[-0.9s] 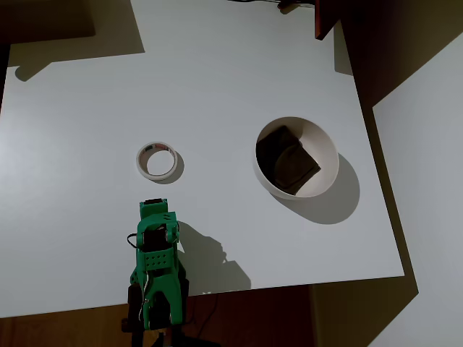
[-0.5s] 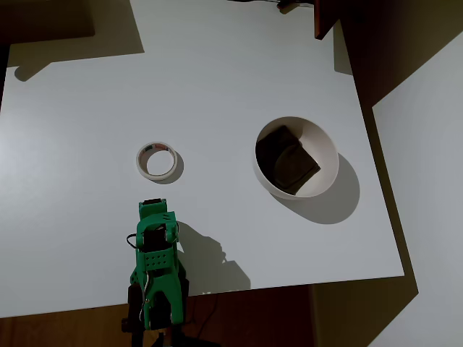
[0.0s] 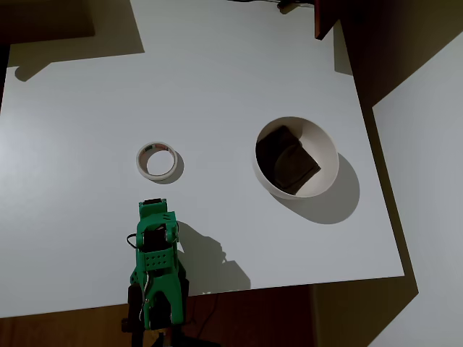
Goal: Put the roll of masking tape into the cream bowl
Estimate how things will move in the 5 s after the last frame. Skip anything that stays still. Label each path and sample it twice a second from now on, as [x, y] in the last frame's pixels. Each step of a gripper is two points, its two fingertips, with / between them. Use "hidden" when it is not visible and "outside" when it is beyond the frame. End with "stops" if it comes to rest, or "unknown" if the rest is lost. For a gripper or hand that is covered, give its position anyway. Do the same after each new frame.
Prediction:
roll of masking tape: [157, 161] [157, 161] [157, 161] [157, 161] [157, 161] [154, 162] [148, 160] [149, 148] [180, 149] [253, 145] [294, 142]
gripper: [155, 206]/[155, 206] [157, 190]/[157, 190] [158, 177]/[160, 157] [158, 176]/[161, 156] [156, 181]/[159, 163] [149, 183]/[150, 175] [148, 181]/[149, 179] [149, 167]/[149, 164] [171, 171]/[172, 168] [239, 159]/[241, 157] [285, 148]/[288, 147]

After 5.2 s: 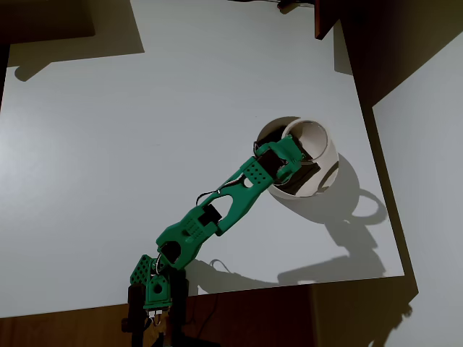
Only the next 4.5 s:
roll of masking tape: [306, 141] [300, 160] [297, 164] stops
gripper: [291, 151]/[293, 150] [287, 169]/[289, 167] [290, 165]/[303, 159] [280, 150]/[280, 150] [206, 116]/[206, 116] [146, 147]/[146, 147] [147, 175]/[147, 175] [152, 197]/[152, 197] [155, 208]/[155, 208] [155, 208]/[155, 207]

